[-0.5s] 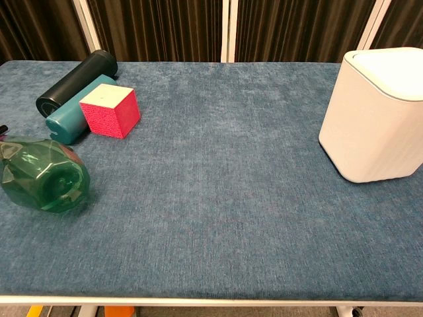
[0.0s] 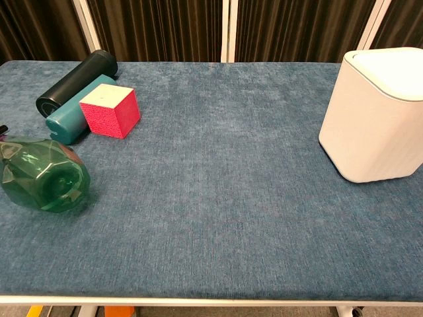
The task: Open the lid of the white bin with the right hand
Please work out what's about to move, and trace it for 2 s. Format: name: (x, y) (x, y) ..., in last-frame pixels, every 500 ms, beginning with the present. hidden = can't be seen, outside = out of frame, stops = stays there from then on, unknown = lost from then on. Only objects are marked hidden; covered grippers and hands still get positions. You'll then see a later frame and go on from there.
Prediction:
white bin lid: (397, 71) (397, 71) (393, 71) (397, 65) (391, 32)

